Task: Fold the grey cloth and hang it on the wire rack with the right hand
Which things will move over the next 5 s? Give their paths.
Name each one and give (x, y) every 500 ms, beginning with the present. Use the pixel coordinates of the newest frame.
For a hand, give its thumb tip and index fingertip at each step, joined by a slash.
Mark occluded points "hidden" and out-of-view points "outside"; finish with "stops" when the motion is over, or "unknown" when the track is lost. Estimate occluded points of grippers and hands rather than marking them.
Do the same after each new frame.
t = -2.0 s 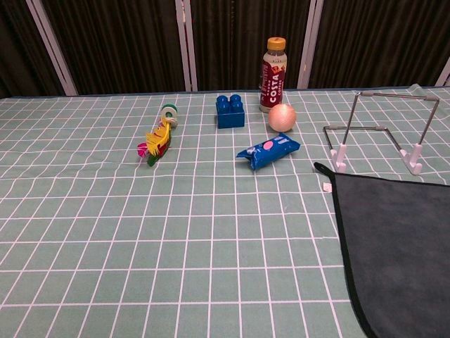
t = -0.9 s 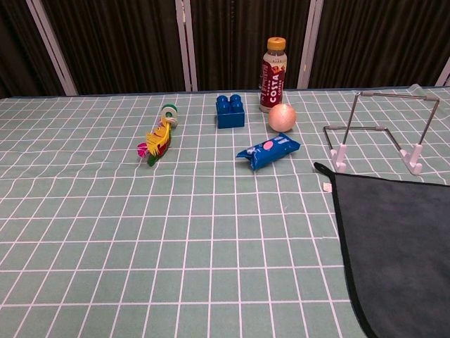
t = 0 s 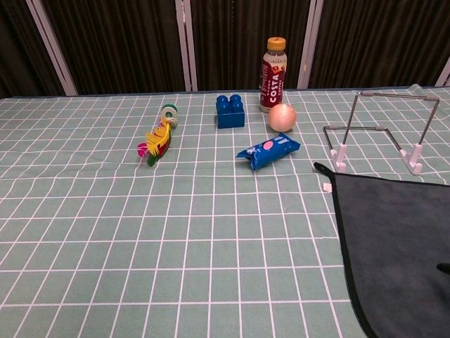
grey and blue cloth: (408, 255) (408, 255) (408, 255) (405, 231) (404, 217) (404, 211) stops
right robot hand: (449, 313)/(437, 267) (449, 306)/(439, 259) (449, 285)/(433, 239) (444, 220)/(442, 204) (426, 192)/(420, 182) (430, 185)/(425, 177) (430, 188)/(426, 182) (435, 190)/(430, 183) (431, 193)/(413, 144) (449, 197)/(449, 148) (449, 198)/(449, 151)

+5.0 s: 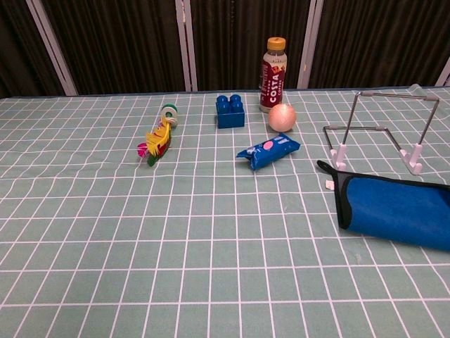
right robot hand: (449, 198)/(449, 151) (449, 200)/(449, 154) (449, 199)/(449, 151) outside (449, 176)/(430, 130) (400, 202)/(348, 166) (371, 219)/(321, 194) (365, 225)/(317, 205) (366, 218)/(329, 202) (372, 216)/(343, 205) (381, 215)/(356, 204)

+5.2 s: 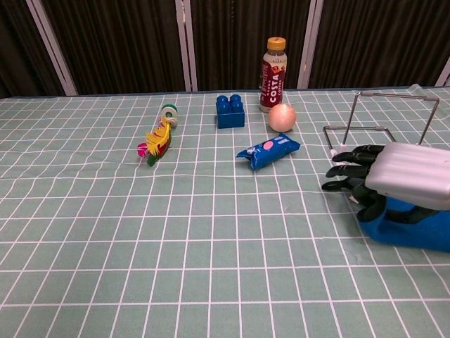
grey and blue cloth: (412, 214) (405, 189) (398, 93) (436, 127) (414, 108) (398, 87) (398, 84) (397, 85) (394, 93) (390, 121) (389, 127)
right robot hand: (385, 214)/(361, 204) (386, 147)/(374, 128) outside outside (425, 30)/(439, 0) (428, 24)/(439, 0) (420, 21)/(427, 0) (405, 27)/(407, 1) (394, 40)/(392, 8) (386, 50)/(385, 2) (410, 36)/(417, 0)

